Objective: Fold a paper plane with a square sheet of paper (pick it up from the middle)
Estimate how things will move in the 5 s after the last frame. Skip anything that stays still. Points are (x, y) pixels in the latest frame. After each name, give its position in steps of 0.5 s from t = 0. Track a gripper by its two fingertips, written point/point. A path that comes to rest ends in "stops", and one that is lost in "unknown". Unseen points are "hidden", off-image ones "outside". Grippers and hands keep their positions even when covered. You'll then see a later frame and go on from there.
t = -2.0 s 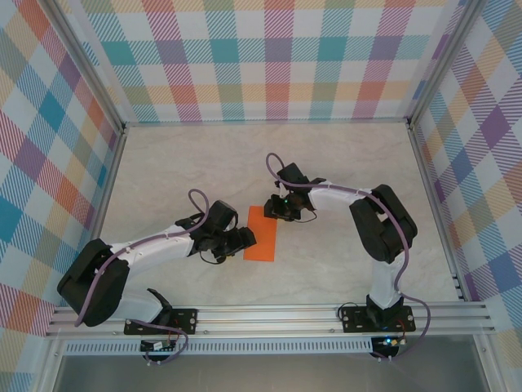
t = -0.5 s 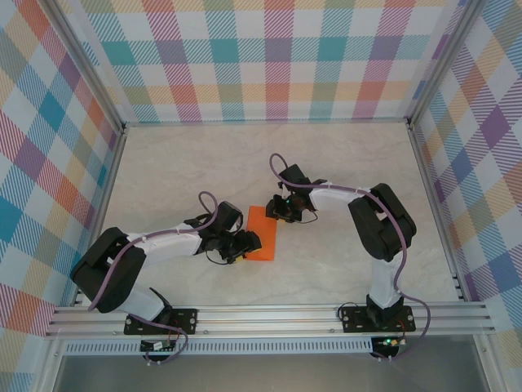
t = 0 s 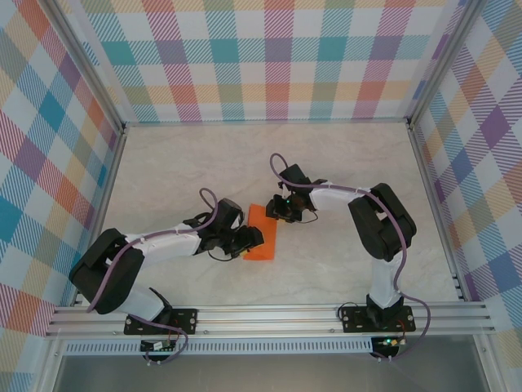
robot's left gripper: (251, 249)/(262, 243) (255, 240)/(266, 237) (255, 234)/(264, 232) (252, 245)/(254, 244) (252, 245)/(253, 245) (246, 247)/(253, 244) (254, 240)/(263, 235) (256, 239)/(267, 232) (256, 238)/(269, 230) (257, 236)/(268, 229) (260, 234)/(265, 231)
robot's right gripper: (268, 216)/(276, 218) (268, 216)/(276, 219) (268, 216)/(276, 219) (268, 216)/(275, 218) (267, 225)/(272, 227) (267, 229)/(271, 231) (267, 229)/(271, 230) (266, 226)/(273, 228) (276, 227)/(285, 229) (278, 232)/(282, 233) (275, 230)/(279, 232)

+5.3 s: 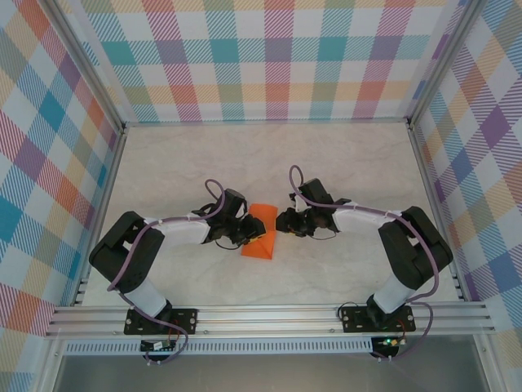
robot's right gripper: (275, 229)/(282, 231) (272, 234)/(279, 236) (271, 232)/(272, 233) (271, 234)/(272, 234) (270, 235)/(271, 235) (268, 237)/(269, 237) (270, 238)/(271, 238) stops

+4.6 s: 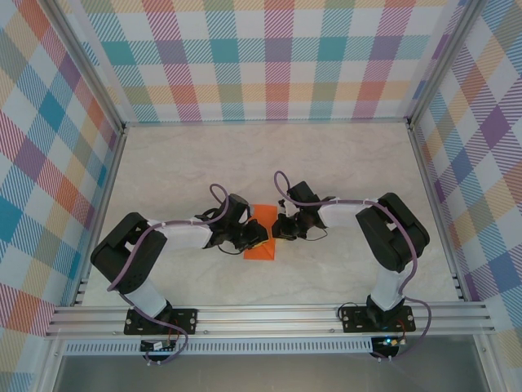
robot's right gripper: (273, 236)/(274, 236) (272, 236)/(274, 236) (271, 235)/(272, 235) (271, 235)/(272, 235) (270, 234)/(271, 234) (270, 234)/(271, 234) (270, 234)/(271, 234) (269, 232)/(272, 233) (274, 231)/(276, 232) (270, 251)/(271, 251) (273, 254)/(275, 255)

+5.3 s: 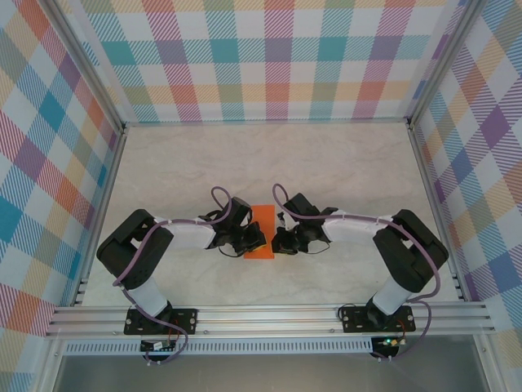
robot's left gripper: (265, 245)/(265, 244) (265, 244)/(265, 244) (265, 244)/(265, 244) (264, 244)/(265, 244) (262, 244)/(263, 243) (262, 242)/(264, 241) (263, 241)/(265, 241) (264, 241)/(265, 240) (263, 241)/(265, 239) (255, 229)/(257, 228) (247, 218)/(250, 217)

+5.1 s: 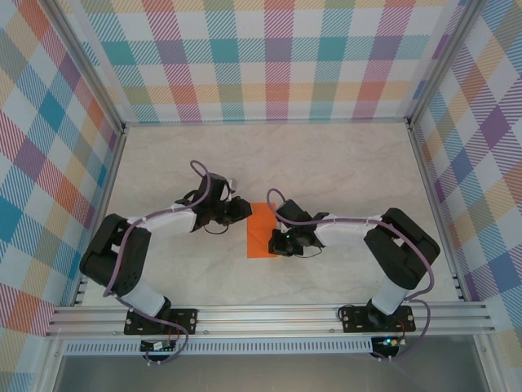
robot's left gripper: (249, 214)/(252, 212) (253, 231)/(255, 230) (254, 231)/(256, 230) (258, 233)/(259, 232) (257, 235)/(257, 235) (257, 235)/(258, 234) (257, 234)/(258, 234) (257, 234)/(260, 233) (253, 229)/(258, 226) (254, 236)/(262, 231) (254, 238)/(263, 232)
robot's right gripper: (271, 251)/(273, 252) (264, 239)/(266, 239) (264, 244)/(266, 244) (264, 245)/(265, 245) (262, 247)/(264, 247) (266, 248)/(268, 249) (272, 252)/(274, 253) (283, 250)/(285, 251) (270, 231)/(273, 232) stops

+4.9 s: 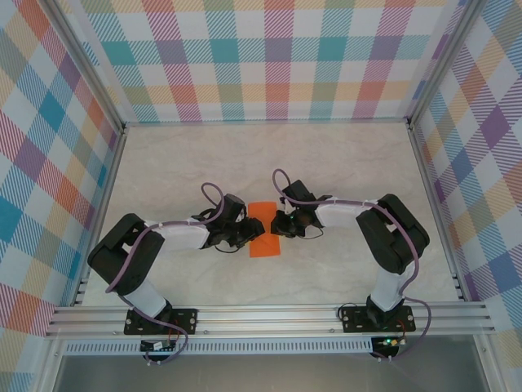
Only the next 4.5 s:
orange folded paper: (263, 229) (264, 229) (264, 229) (264, 229) (250, 217) (196, 207) (218, 211) (242, 217) (250, 223) (251, 225)
robot's left gripper: (254, 238)/(263, 232) (257, 236)/(264, 231) (258, 231)/(264, 228) (260, 228)/(261, 228) (245, 216)/(245, 216) (209, 202)/(209, 202) (229, 213)/(229, 213) (255, 224)/(261, 226) (265, 204)/(285, 206) (229, 226)/(247, 220)
robot's right gripper: (273, 232)/(276, 233) (272, 232)/(275, 233) (272, 232)/(275, 233) (272, 231)/(277, 233) (285, 210)/(306, 214) (300, 213)/(327, 218) (311, 215)/(338, 223) (319, 219)/(346, 229) (307, 223)/(332, 230) (274, 229)/(295, 238)

